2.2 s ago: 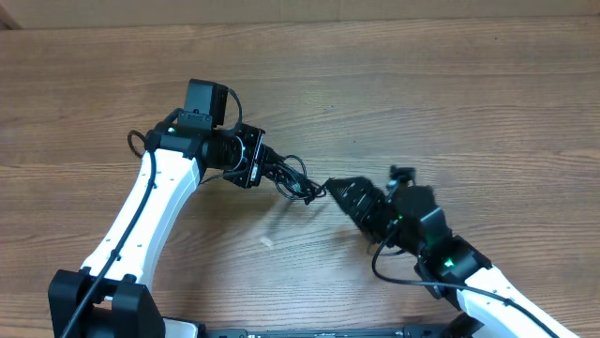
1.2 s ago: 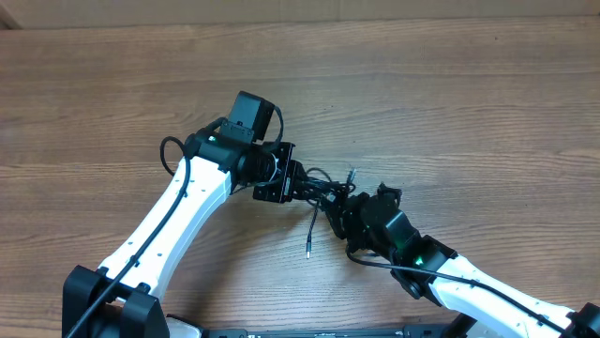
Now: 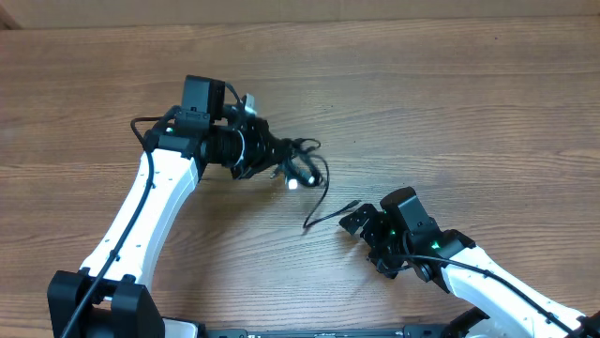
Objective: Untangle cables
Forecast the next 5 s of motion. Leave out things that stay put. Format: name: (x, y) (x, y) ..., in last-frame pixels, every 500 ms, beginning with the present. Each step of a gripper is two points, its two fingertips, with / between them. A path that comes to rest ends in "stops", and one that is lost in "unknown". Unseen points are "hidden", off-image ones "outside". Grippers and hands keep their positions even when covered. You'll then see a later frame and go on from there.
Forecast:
tangled black cables: (305, 173) (263, 192) (275, 202) (289, 212) (291, 214) (288, 216) (285, 219) (289, 218) (297, 215) (305, 212) (321, 184)
robot's left gripper: (289, 154)/(290, 154) (254, 182)/(254, 182) (265, 193)/(265, 193) (292, 203)/(293, 203) (292, 200)/(292, 200) (279, 210)/(279, 210) (289, 209)/(289, 209) (288, 202)/(288, 202) (302, 211)/(302, 211) (303, 197)/(308, 206) (274, 148)/(317, 157)
robot's right gripper: (345, 225)/(372, 255) (344, 226)/(372, 255) (344, 225)/(372, 255) (344, 225)/(372, 254) (340, 225)/(367, 254) (332, 219)/(362, 235) (309, 225)/(325, 209) (308, 222)/(323, 200) (306, 208)/(319, 184) (312, 194)/(312, 194) (338, 171)/(338, 171)

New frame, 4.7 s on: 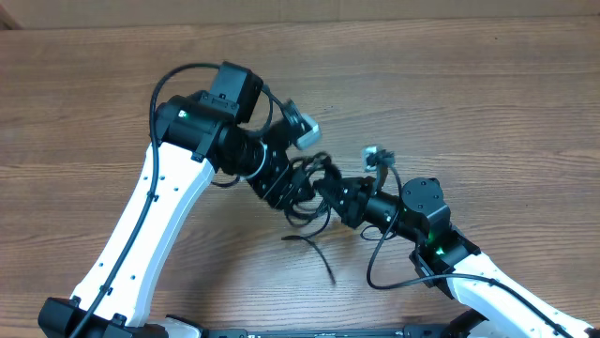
tangled black cables: (309, 195) (329, 177) (337, 169) (334, 170) (320, 173) (304, 165) (301, 163) (303, 163) (320, 176) (322, 182) (313, 184)
robot's left gripper: (287, 164)/(314, 191) (275, 147)/(318, 151) (305, 164)/(325, 165) (321, 164)/(321, 165) (300, 161)/(301, 161) (279, 151)/(279, 151) (282, 152)/(283, 152) (285, 153)/(285, 153) (309, 167)/(309, 167) (310, 168)/(310, 168) (290, 161)/(290, 160)
robot's right gripper: (320, 180)/(321, 180) (340, 169)/(340, 170) (340, 169)/(340, 170) (338, 172)/(338, 173) (321, 185)/(321, 185) (316, 193)/(324, 195) (326, 185)/(334, 182) (327, 161)/(345, 153) (335, 161)/(359, 153) (345, 166)/(345, 166) (321, 173)/(321, 173)

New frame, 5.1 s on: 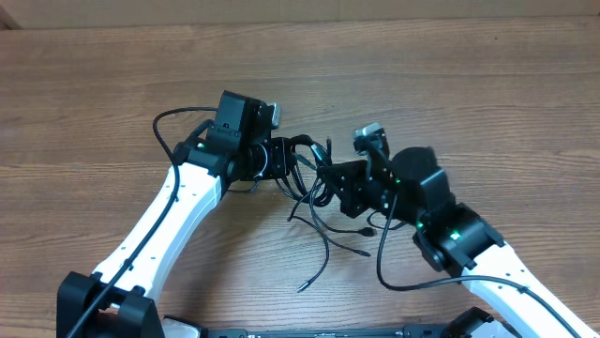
tangled black cables: (311, 184) (307, 177) (310, 174) (316, 177) (330, 172) (327, 172) (319, 176) stops
robot's left gripper: (291, 160)/(291, 160) (280, 162)/(280, 162) (288, 158)/(288, 158) (299, 162)/(300, 162) (312, 156)/(312, 156) (286, 143)/(286, 143) (297, 151)/(297, 151) (262, 157)/(262, 157) (244, 159)/(245, 159) (303, 203)/(303, 203) (229, 175)/(230, 174)
robot's right gripper: (324, 171)/(324, 170) (367, 170)/(379, 170) (338, 170)/(361, 167) (328, 175)/(346, 171) (366, 163)/(376, 165) (368, 170)/(380, 174) (329, 142)/(329, 142) (327, 167)/(327, 167) (321, 154)/(321, 154) (335, 137)/(337, 137) (336, 144)/(338, 144)

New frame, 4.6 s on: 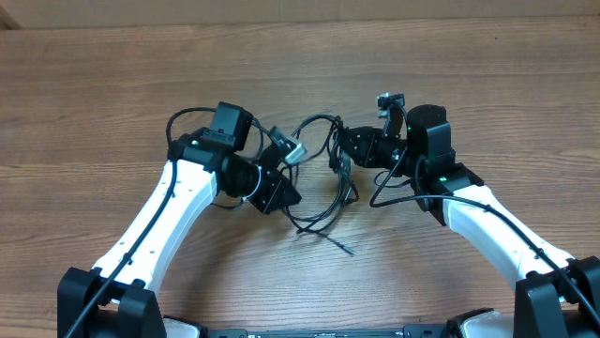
tangled black cables: (321, 178) (315, 177) (309, 175) (303, 174) (305, 172) (308, 172) (310, 175) stops
robot's left gripper: (297, 198)/(297, 198) (236, 167)/(236, 167) (261, 173)/(261, 173) (284, 188)/(284, 188) (287, 179)/(288, 179) (252, 189)/(252, 189) (218, 162)/(261, 162) (277, 190)/(303, 174) (303, 191)/(319, 170) (319, 186)/(328, 173) (323, 180)/(324, 179)
robot's right gripper: (339, 135)/(342, 136) (334, 148)/(336, 148) (336, 160)/(345, 163) (320, 155)/(342, 149) (319, 150)/(342, 142) (329, 145)/(329, 145) (331, 156)/(331, 156) (328, 160)/(328, 160) (327, 160)/(327, 160) (327, 161)/(327, 161) (330, 171)/(330, 171)

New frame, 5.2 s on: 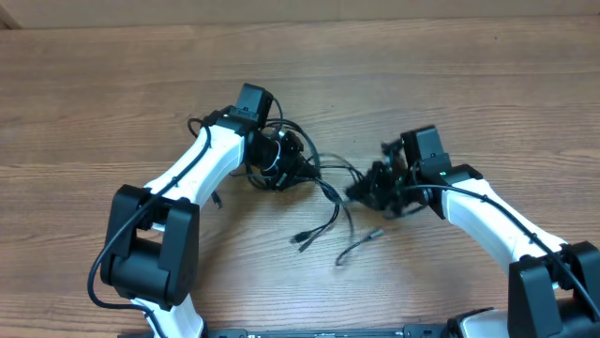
tangled black cables: (309, 178) (323, 175) (330, 172) (328, 174) (323, 174) (314, 161) (317, 162) (319, 163) (322, 164) (321, 164) (327, 154)
robot's left gripper: (318, 175)/(318, 175) (327, 154)/(327, 153) (253, 96)/(253, 96) (293, 149)/(317, 122) (309, 159)/(344, 138) (295, 161)/(318, 138) (312, 186)/(338, 163) (320, 177)/(336, 164) (329, 169)/(329, 168) (317, 157)/(317, 157) (318, 97)/(318, 97)
robot's right gripper: (351, 195)/(351, 195) (374, 200)/(374, 200) (390, 206)/(390, 206) (389, 202)/(389, 202) (354, 179)/(354, 179) (347, 153)/(347, 153) (344, 153)/(344, 153) (344, 154)/(344, 154) (344, 156)/(344, 156) (371, 190)/(371, 190) (371, 198)/(371, 198)

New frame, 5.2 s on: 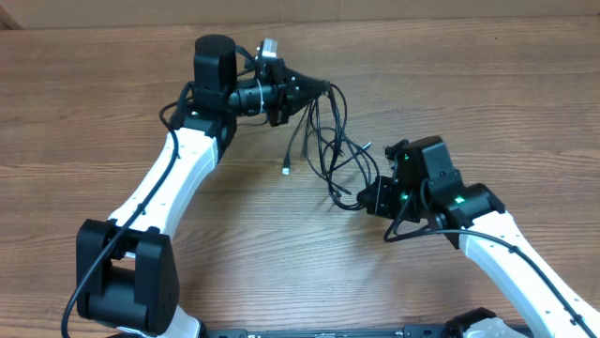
tangled black cables: (331, 148) (327, 156) (324, 163) (326, 167) (328, 169) (329, 170) (327, 166) (319, 159) stops
robot's left gripper: (324, 84)/(324, 84) (302, 100)/(302, 100) (230, 129)/(235, 109) (284, 163)/(301, 148) (293, 178)/(319, 163) (284, 177)/(313, 161) (284, 177)/(312, 161) (290, 186)/(315, 172) (295, 182)/(320, 165) (322, 181)/(328, 178) (312, 170)/(312, 169)
robot's right gripper: (363, 200)/(363, 200) (372, 195)/(372, 195) (379, 192)/(379, 192) (370, 184)/(370, 184) (356, 181)/(369, 185) (376, 188)/(418, 199) (376, 199)/(377, 200) (355, 171)/(356, 171) (354, 169)/(354, 169) (354, 169)/(354, 168) (362, 183)/(363, 183)

